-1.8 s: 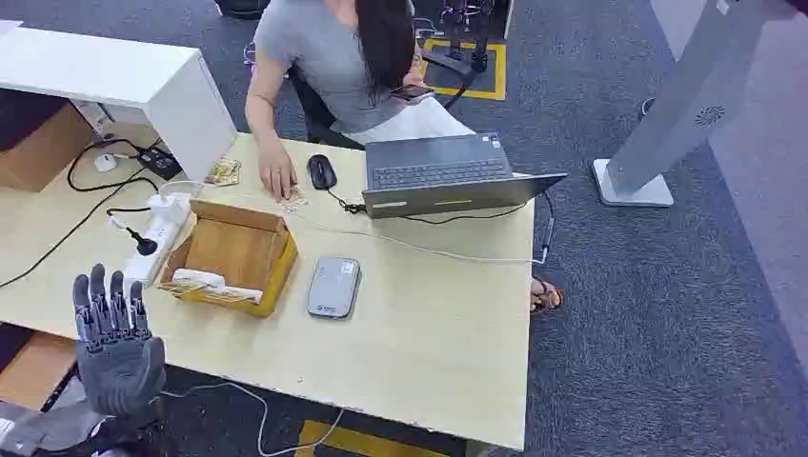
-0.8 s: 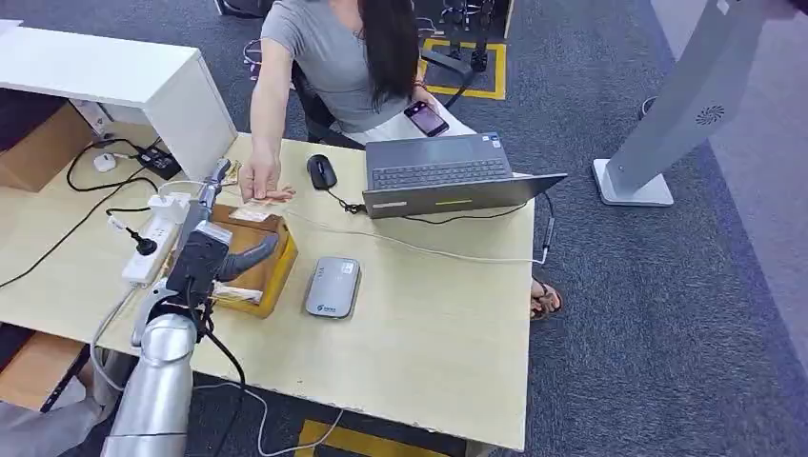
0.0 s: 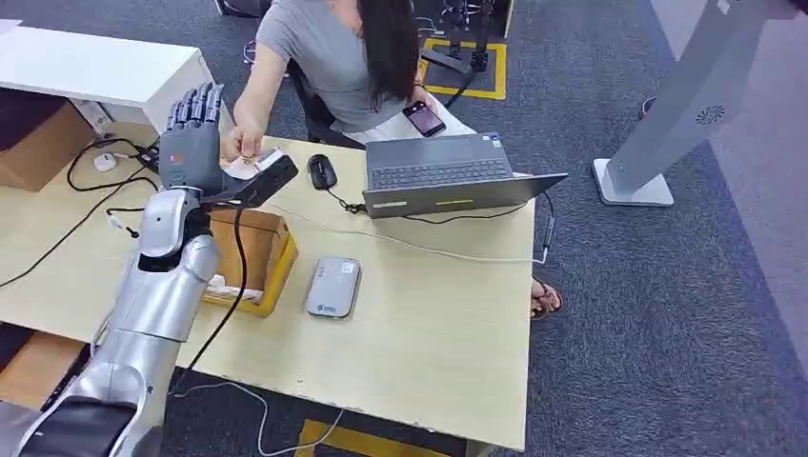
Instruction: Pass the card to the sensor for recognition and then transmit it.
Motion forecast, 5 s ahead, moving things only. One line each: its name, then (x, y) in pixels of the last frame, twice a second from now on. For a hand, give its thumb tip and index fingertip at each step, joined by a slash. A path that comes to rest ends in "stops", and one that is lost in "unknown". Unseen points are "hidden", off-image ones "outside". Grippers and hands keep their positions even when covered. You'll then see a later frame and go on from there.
yellow printed card: (244, 167) (246, 150) (247, 141) (285, 169) (325, 208) hidden (332, 232) (331, 199) (293, 130) (294, 141) (296, 152)
robot hand: (247, 178)/(221, 85) (247, 156)/(237, 114) (246, 146)/(243, 127) (284, 173)/(281, 156) (326, 212)/(325, 194) (336, 244)/(338, 225) (336, 245)/(338, 226) (332, 203)/(331, 186) (293, 131)/(293, 110) (292, 145)/(293, 104) (291, 158)/(294, 98)
human hand on the left: (247, 155)/(256, 154) (241, 146)/(254, 148) (296, 130)/(306, 135) (363, 98)/(380, 108) (379, 82)/(402, 93) (376, 82)/(400, 94) (378, 84)/(400, 97) (342, 24)/(369, 29) (328, 5)/(364, 4) (314, 58)/(339, 59) (300, 111)/(315, 115)
human hand on the right: (434, 106)/(415, 116) (434, 106)/(415, 116) (431, 99)/(410, 109) (408, 80)/(394, 94) (392, 70)/(382, 88) (390, 71)/(381, 88) (391, 73)/(381, 88) (394, 72)/(380, 93) (395, 72)/(383, 93) stops

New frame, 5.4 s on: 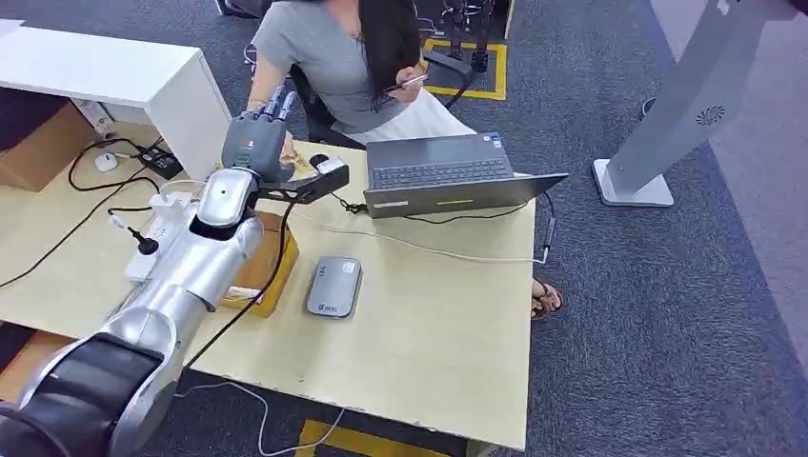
yellow printed card: (297, 160) (283, 176) (279, 182) stops
robot hand: (290, 169)/(294, 93) (299, 241)/(300, 167) (308, 328)/(308, 259) (290, 323)/(293, 252) (273, 317)/(278, 245) (265, 330)/(271, 258) (256, 335)/(261, 263) (240, 325)/(239, 253) (230, 321)/(228, 249) (226, 311)/(227, 267) (222, 304)/(225, 283)
human hand on the left: (289, 154)/(295, 159) (314, 97)/(320, 98) (352, 13)/(359, 6) stops

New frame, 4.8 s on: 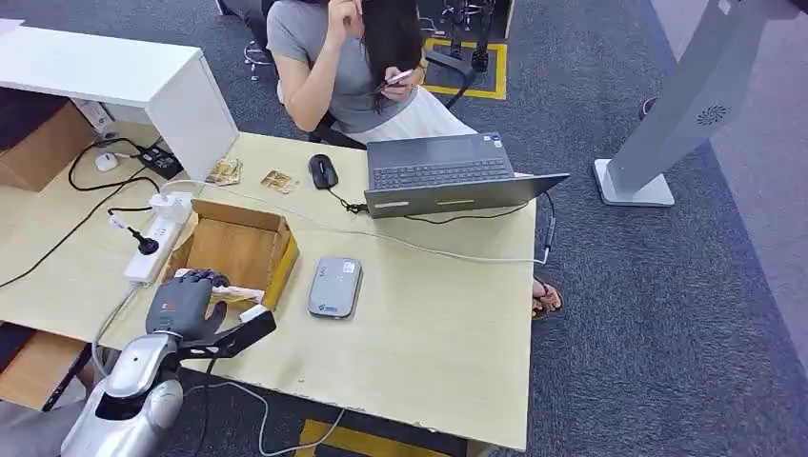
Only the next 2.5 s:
yellow printed card: (226, 295) (231, 299) (235, 259) (240, 189) (245, 120) (249, 78)
robot hand: (223, 304)/(227, 282) (220, 303)/(222, 285) (223, 261)/(226, 244) (229, 192)/(231, 172) (234, 123)/(236, 101) (237, 82)/(239, 58)
human hand on the left: (353, 11)/(360, 6) (348, 15)/(355, 11) (340, 4)/(346, 1) (309, 38)/(305, 39) (279, 72)/(264, 77) (261, 92)/(240, 100)
human hand on the right: (390, 71)/(383, 91) (400, 81)/(388, 96) (403, 87)/(393, 101) (410, 96)/(400, 109) (416, 106)/(408, 118) (420, 111)/(413, 122)

